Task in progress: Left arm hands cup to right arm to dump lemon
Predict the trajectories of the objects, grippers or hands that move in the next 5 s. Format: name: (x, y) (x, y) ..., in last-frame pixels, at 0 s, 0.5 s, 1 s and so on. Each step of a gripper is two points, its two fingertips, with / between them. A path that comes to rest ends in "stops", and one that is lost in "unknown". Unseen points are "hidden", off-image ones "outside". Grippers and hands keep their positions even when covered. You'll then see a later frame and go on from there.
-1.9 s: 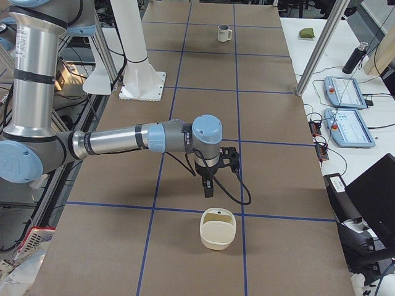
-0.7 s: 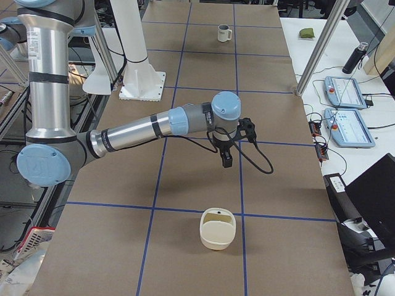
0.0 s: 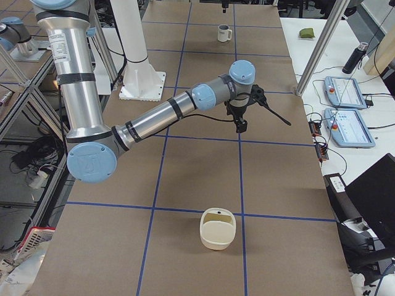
white mug: (224, 33) (224, 33) (224, 33) (224, 34) (225, 33) (232, 30) (238, 27) (239, 33) (238, 40) (238, 46) (236, 48)
robot's left gripper: (227, 11)/(225, 16) (227, 19)/(226, 24) (225, 23)/(224, 27) (224, 27)/(223, 29) (223, 29)/(223, 29) (224, 25)/(224, 25) (235, 22)/(235, 22) (235, 29)/(235, 29) (234, 37)/(235, 37) (233, 40)/(233, 40) (230, 43)/(231, 43)
robot's right gripper: (230, 114)/(239, 130) (232, 110)/(240, 124) (231, 110)/(239, 124) (231, 110)/(239, 124) (233, 109)/(241, 122) (241, 103)/(250, 115) (248, 84)/(259, 94) (243, 75)/(254, 81) (234, 64)/(245, 69) (227, 55)/(238, 60) (227, 55)/(237, 59)

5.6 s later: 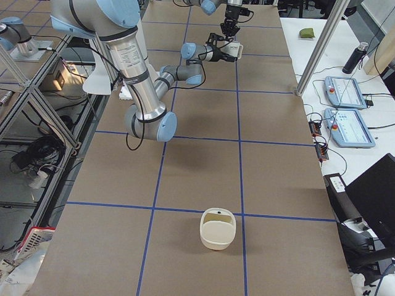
white mug: (233, 50) (232, 50) (232, 53) (233, 56) (237, 61) (250, 71) (251, 86) (246, 106) (228, 135) (218, 157) (211, 175)
robot's left gripper: (227, 45)/(227, 45) (225, 46)/(225, 46) (225, 46)/(225, 46) (227, 39)/(235, 40) (232, 32)/(240, 33) (231, 26)/(234, 28) (233, 13)/(231, 17) (233, 7)/(230, 11) stops
robot's right gripper: (227, 55)/(237, 59) (227, 55)/(237, 59) (228, 55)/(237, 59) (228, 58)/(237, 62) (232, 64)/(240, 69) (246, 74)/(255, 81) (251, 86)/(260, 94) (239, 106)/(247, 117) (224, 127)/(230, 143) (214, 153)/(217, 172) (206, 168)/(206, 186)

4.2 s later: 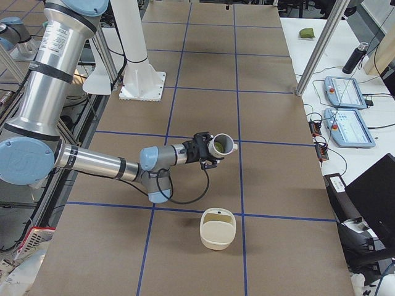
white mug: (222, 146) (215, 163) (208, 181) (208, 188) (211, 190) (214, 191) (214, 192) (214, 192) (218, 188) (221, 176) (224, 164)
robot's right gripper: (220, 137)/(225, 155) (211, 160)/(212, 179) (207, 170)/(205, 186) (212, 174)/(208, 185) (216, 180)/(212, 182) (221, 184)/(217, 179) (222, 187)/(218, 179) (222, 188)/(218, 179) (225, 181)/(221, 177) (227, 165)/(225, 173) (224, 150)/(226, 167)

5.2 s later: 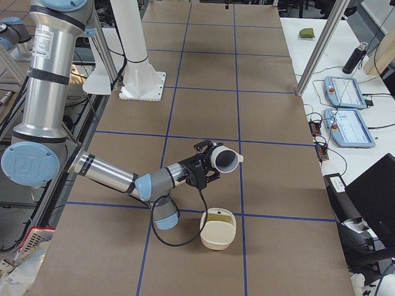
white mug: (225, 159) (231, 143) (249, 127) (265, 106) (262, 89) (257, 74) (251, 62) (246, 58) (244, 57) stops
robot's left gripper: (231, 6)/(227, 11) (230, 6)/(226, 10) (229, 6)/(226, 11) (232, 7)/(233, 10) (234, 16)/(237, 18) (235, 27)/(241, 29) (237, 34)/(244, 35) (237, 39)/(244, 40) (234, 44)/(242, 46) (236, 47)/(241, 48) (237, 48)/(240, 49)
robot's right gripper: (223, 145)/(227, 165) (225, 138)/(233, 155) (240, 129)/(251, 141) (257, 106)/(268, 117) (257, 90)/(266, 97) (252, 75)/(260, 79) (247, 66)/(255, 70) (242, 62)/(249, 65) (241, 59)/(248, 63) stops

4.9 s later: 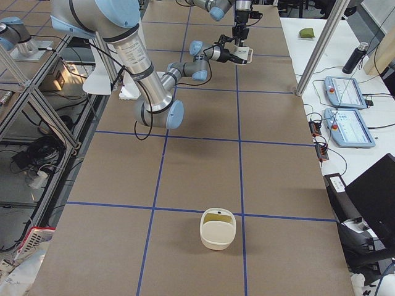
white mug: (243, 55) (243, 55) (243, 55) (243, 54) (242, 54) (242, 54) (243, 54) (240, 51) (232, 42) (225, 36) (222, 35)
robot's left gripper: (237, 48)/(241, 49) (237, 49)/(240, 50) (237, 50)/(239, 50) (238, 50)/(238, 50) (238, 50)/(238, 50) (238, 50)/(238, 50) (239, 51)/(239, 51) (237, 48)/(237, 48) (231, 39)/(231, 39) (224, 31)/(224, 31) (220, 30)/(220, 31)
robot's right gripper: (240, 59)/(247, 63) (239, 60)/(246, 63) (239, 59)/(246, 62) (235, 59)/(244, 61) (231, 55)/(239, 57) (225, 43)/(234, 46) (235, 48)/(243, 54) (249, 71)/(258, 79) (256, 97)/(266, 106) (257, 114)/(268, 125) (257, 121)/(271, 132)

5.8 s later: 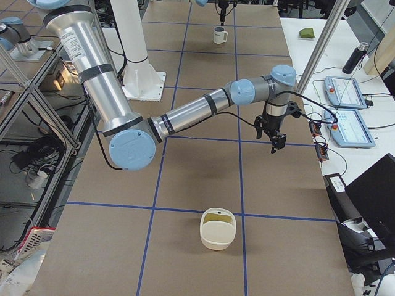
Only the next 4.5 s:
robot's left gripper: (223, 24)/(223, 27) (227, 7)/(224, 13) outside outside stops
robot's right gripper: (259, 138)/(273, 151) (253, 167)/(262, 185) (232, 193)/(239, 214) (222, 198)/(227, 220) (219, 197)/(223, 219) (219, 195)/(223, 217) (219, 194)/(224, 216) stops

